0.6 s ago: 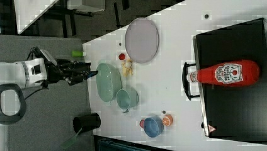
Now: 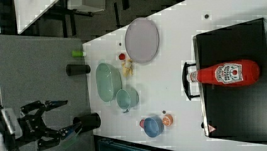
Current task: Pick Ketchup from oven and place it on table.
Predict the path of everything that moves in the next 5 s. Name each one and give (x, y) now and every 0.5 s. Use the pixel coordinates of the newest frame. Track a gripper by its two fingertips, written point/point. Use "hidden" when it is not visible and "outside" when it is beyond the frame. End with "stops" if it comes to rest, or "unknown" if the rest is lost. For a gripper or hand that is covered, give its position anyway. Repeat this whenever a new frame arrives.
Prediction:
red ketchup bottle: (227, 74) (227, 74) (227, 74) (227, 74) (227, 74) (228, 75) (222, 75) (212, 75) (194, 75) (132, 73) (116, 77)
black two-finger gripper: (68, 102)/(81, 123) (116, 88)/(127, 112) (159, 75)/(168, 102) (186, 68)/(193, 96) (201, 68)/(207, 92) (216, 67)/(220, 87) (217, 66)/(221, 86) (209, 63)/(212, 87) (191, 61)/(195, 87) (129, 59)/(139, 80) (114, 65)/(123, 80)

